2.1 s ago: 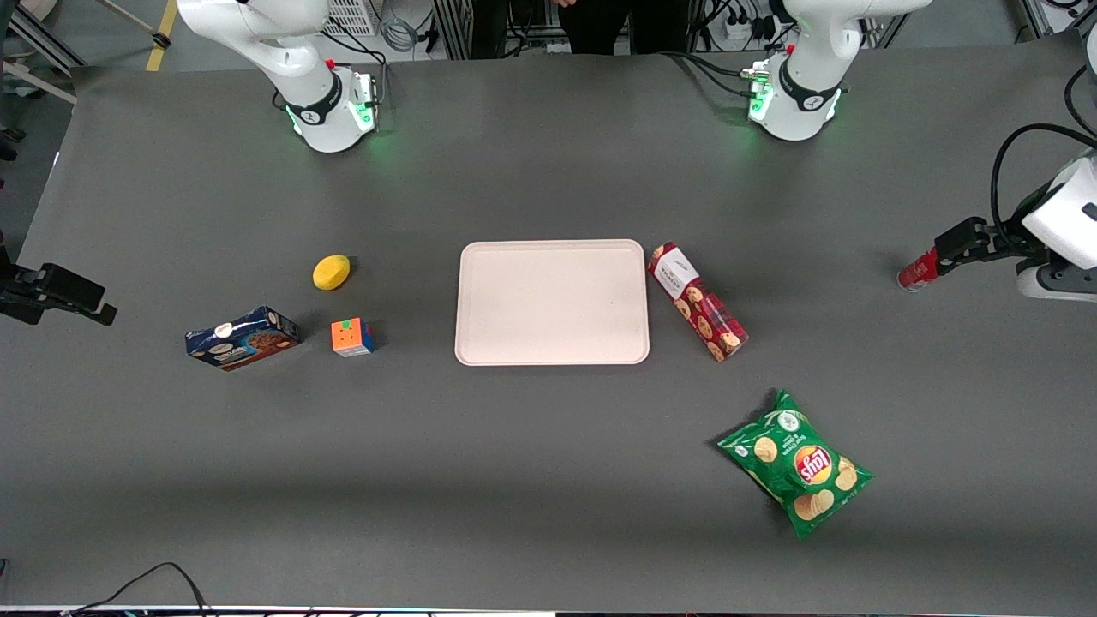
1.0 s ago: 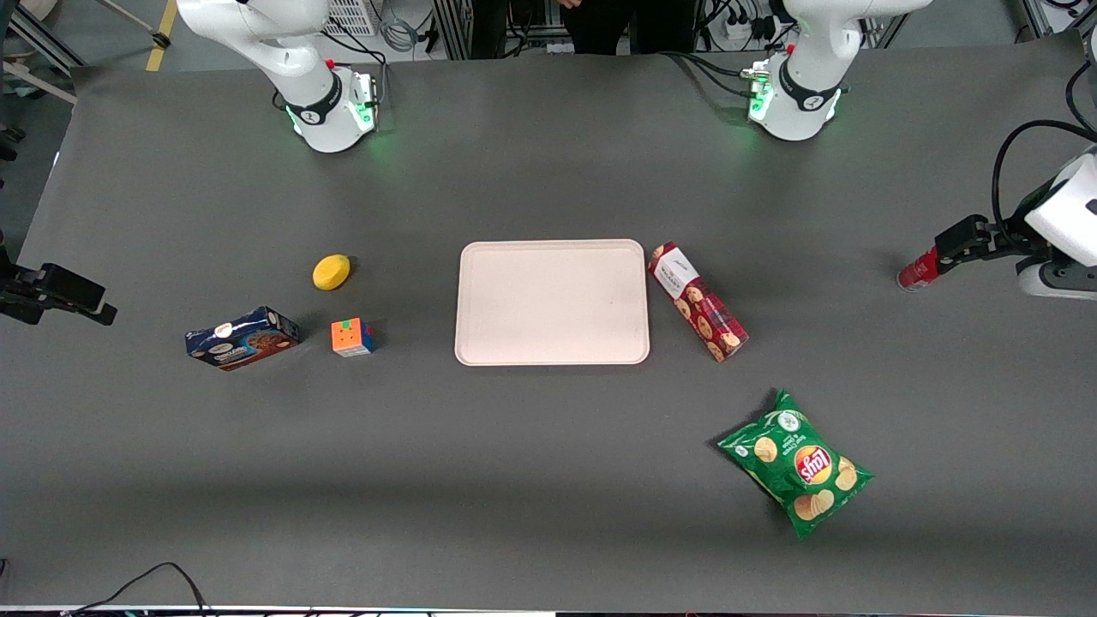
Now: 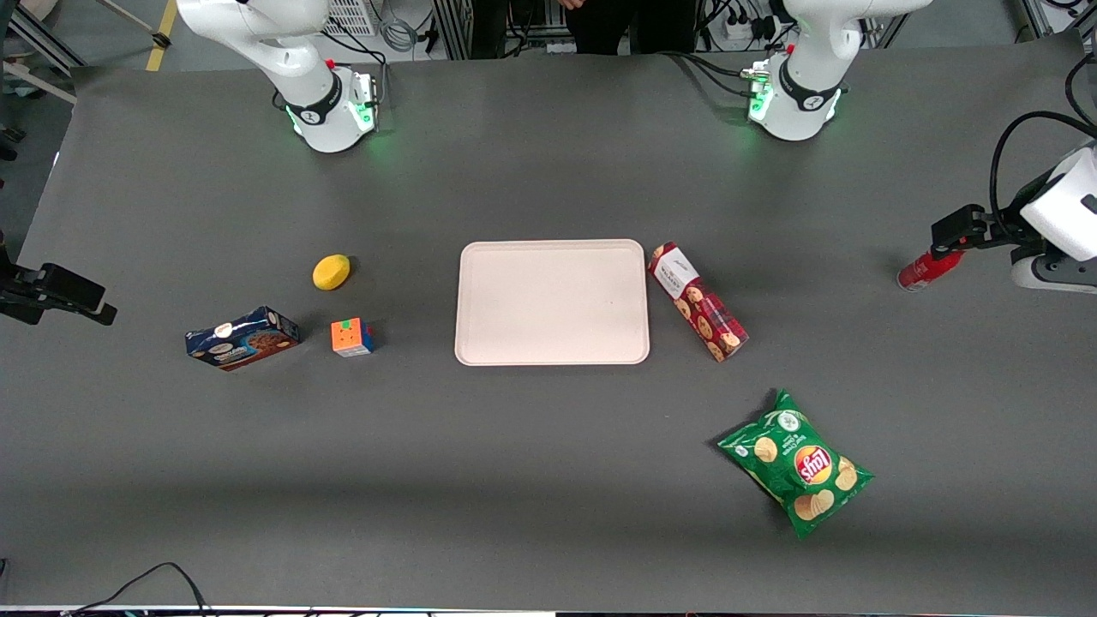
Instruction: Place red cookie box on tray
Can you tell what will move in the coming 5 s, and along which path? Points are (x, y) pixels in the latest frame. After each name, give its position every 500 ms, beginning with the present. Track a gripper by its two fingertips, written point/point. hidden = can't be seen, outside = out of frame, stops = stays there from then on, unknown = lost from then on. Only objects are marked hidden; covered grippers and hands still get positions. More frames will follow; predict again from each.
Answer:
gripper: (935, 254)/(1009, 260) (875, 248)/(942, 238) (778, 253)/(834, 229) (731, 250)/(779, 230) (694, 266)/(738, 249) (679, 289)/(718, 271) (677, 294)/(714, 274) (677, 302)/(712, 281) (677, 309)/(711, 289) (682, 309)/(701, 297) (690, 310)/(699, 305)

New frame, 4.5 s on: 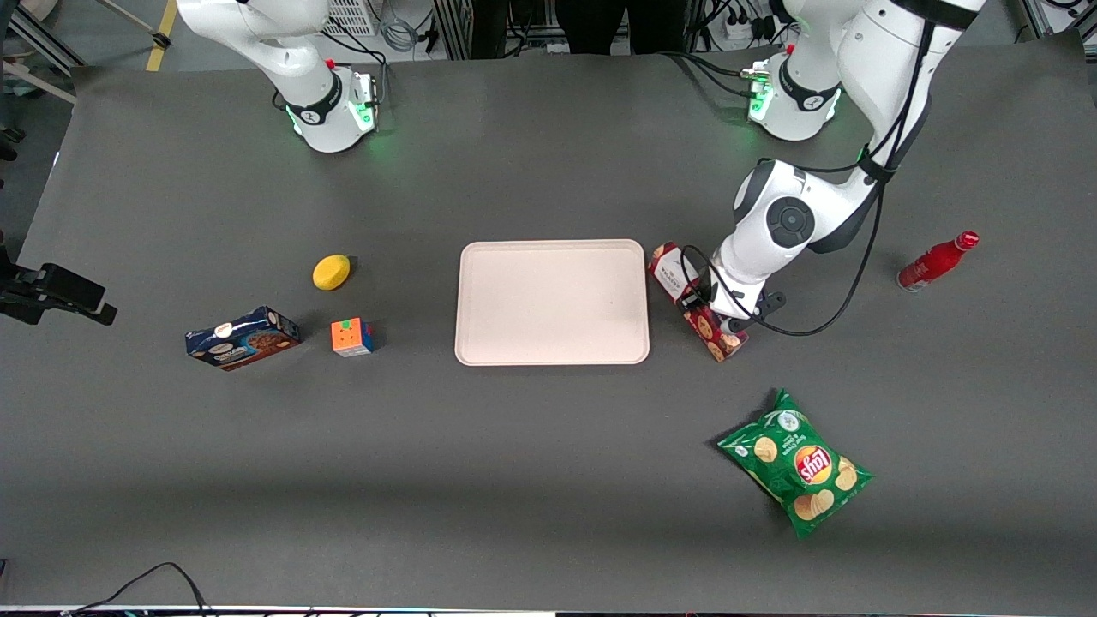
red cookie box: (698, 302) (710, 294) (723, 286) (685, 285) (645, 284) (606, 283) (605, 287) (609, 291) stops
gripper: (683, 309)/(699, 299) (692, 310)/(700, 305) (711, 292)/(722, 286) (644, 260)/(657, 258) (602, 267)/(614, 267) (601, 282)/(612, 281) (595, 285)/(606, 285) (606, 294)/(616, 294) (604, 298)/(634, 297) (597, 299)/(641, 297) (587, 306)/(634, 304)

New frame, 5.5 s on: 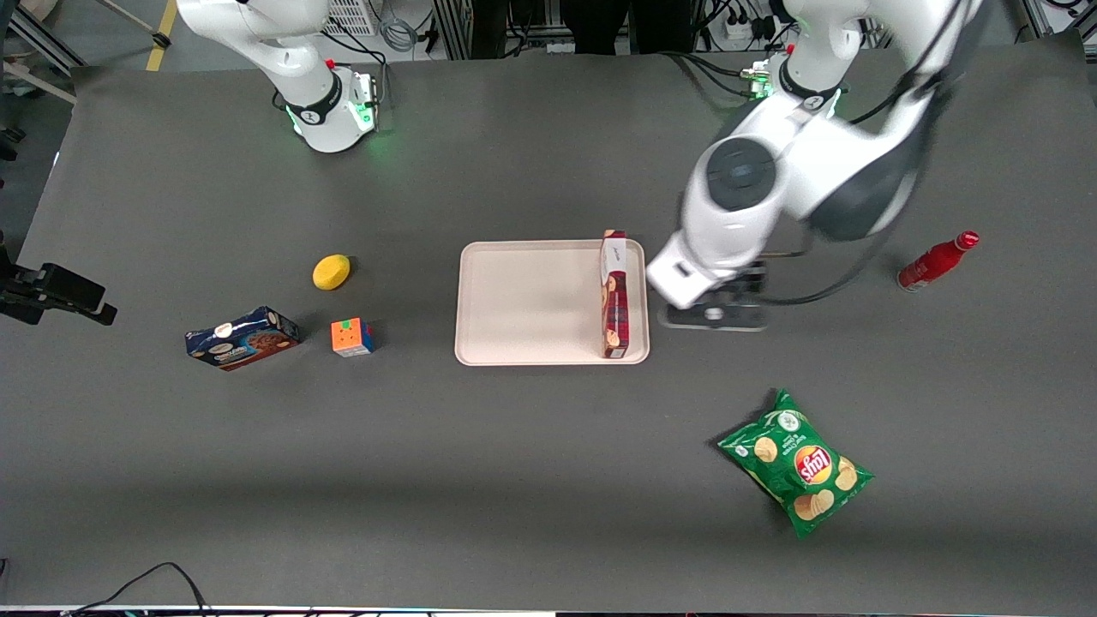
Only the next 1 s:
gripper: (676, 293)/(735, 294) (838, 257)/(909, 252) (860, 253)/(929, 248)

